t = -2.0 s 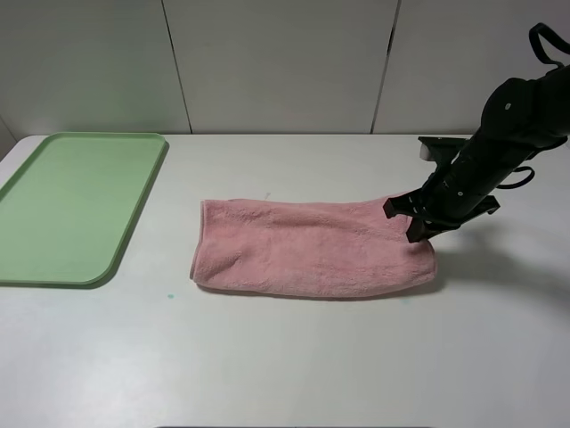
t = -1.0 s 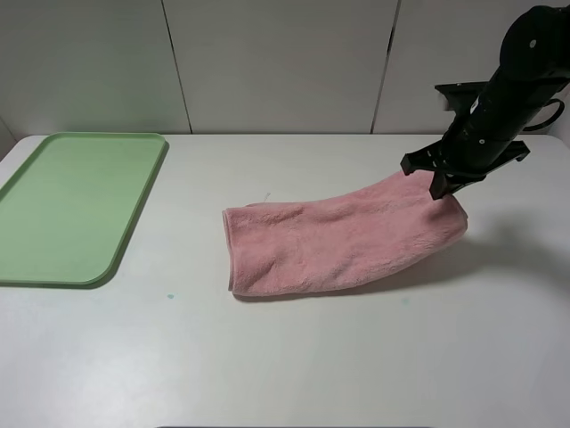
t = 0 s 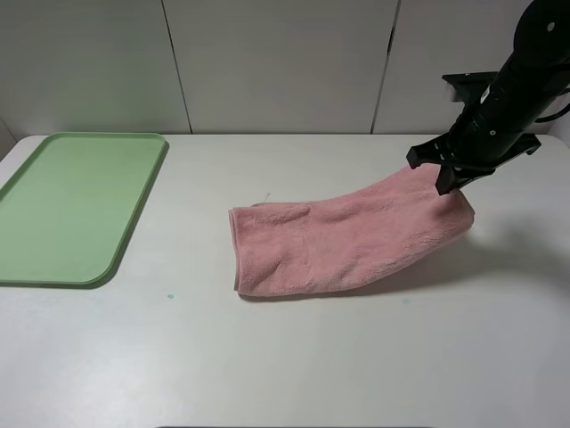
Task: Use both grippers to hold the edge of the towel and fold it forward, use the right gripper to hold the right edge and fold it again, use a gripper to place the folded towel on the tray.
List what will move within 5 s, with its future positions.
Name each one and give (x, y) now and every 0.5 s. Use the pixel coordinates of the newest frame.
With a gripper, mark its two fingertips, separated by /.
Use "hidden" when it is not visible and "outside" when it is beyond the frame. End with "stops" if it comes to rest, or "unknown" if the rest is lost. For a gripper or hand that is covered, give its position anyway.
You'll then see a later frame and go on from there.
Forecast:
pink towel: (350, 239) (359, 234) (356, 234) (337, 237) (328, 241) (322, 247) stops
right gripper: (438, 193)/(442, 194) (445, 182)/(449, 184) (424, 176)/(428, 178) (375, 187)/(379, 189) (331, 199)/(335, 201) (292, 215)/(295, 217) (275, 222)/(278, 224) (272, 229)/(275, 231) (245, 232)/(297, 230) (251, 218)/(315, 212) (302, 213)/(367, 204)

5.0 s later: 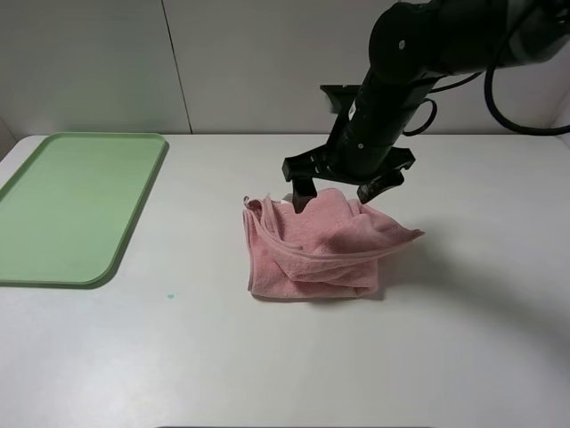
pink towel: (321, 244) (321, 244) (321, 244) (321, 244) (321, 244) (321, 244) (320, 244) (318, 244) (315, 244) (313, 243) (308, 244)
right gripper: (297, 213)/(362, 203) (343, 220)/(410, 216) (359, 229)/(427, 230) (361, 230)/(427, 237) (370, 229)/(436, 242) (379, 236)/(433, 249) (387, 238)/(418, 245) (394, 233)/(403, 236) (373, 207)/(376, 210) (329, 178)/(332, 180) (278, 182)/(281, 184)

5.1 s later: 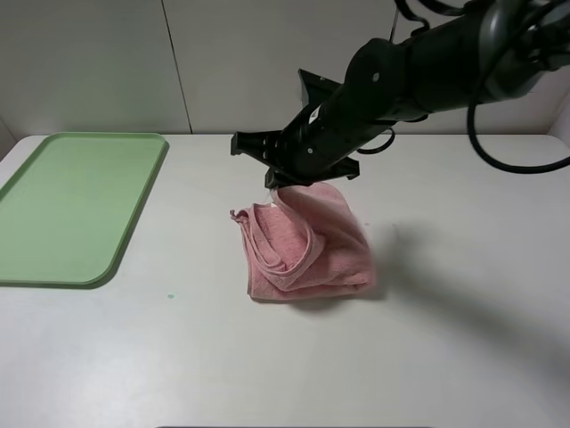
right gripper: (265, 185)/(269, 188) (243, 217)/(253, 220) (227, 214)/(266, 220) (213, 203)/(276, 209) (210, 165)/(271, 167) (232, 170)/(252, 169) (289, 187)/(299, 201) (372, 207)/(379, 223) (455, 227)/(459, 245) outside outside

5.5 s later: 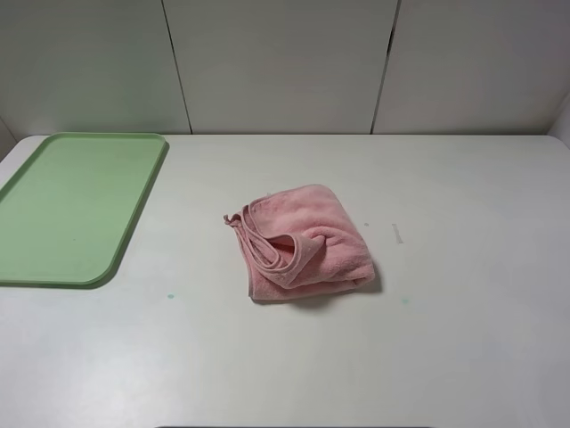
left gripper: outside outside outside outside outside (76, 211)/(35, 227) (145, 215)/(80, 241) (213, 217)/(151, 232) (257, 212)/(195, 224) (287, 219)/(225, 230) (307, 235)/(247, 245)

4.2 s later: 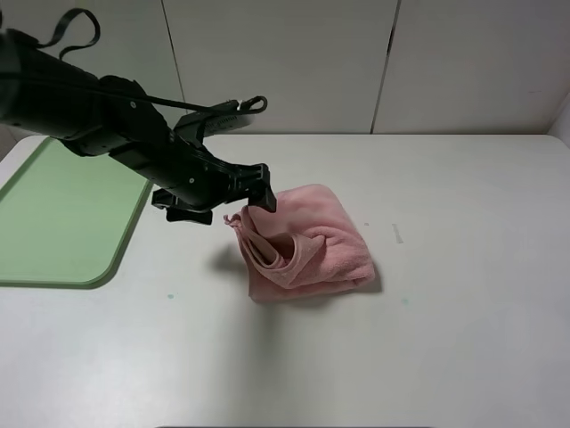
pink towel: (304, 244) (304, 244) (305, 244) (304, 243) (302, 243) (296, 246) (265, 238) (202, 215) (132, 204) (79, 194) (69, 187)
left gripper: (275, 210)/(212, 220) (295, 226)/(234, 236) (307, 235)/(249, 244) (294, 237)/(260, 243) (281, 242)/(269, 244) (275, 240)/(263, 242) (249, 223)/(237, 224) (191, 195)/(179, 197) (122, 185)/(110, 188) (67, 181)/(55, 182) (57, 175)/(45, 176)

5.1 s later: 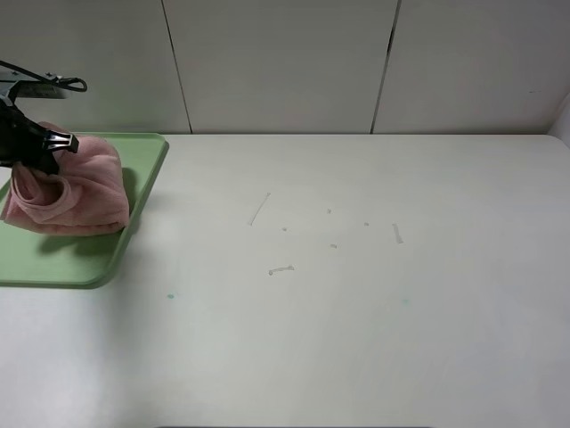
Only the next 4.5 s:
pink towel: (68, 186) (64, 200) stops
left gripper: (56, 174)/(44, 176) (78, 177)/(12, 177) (59, 168)/(7, 169) (40, 159)/(2, 160) outside outside outside outside outside outside

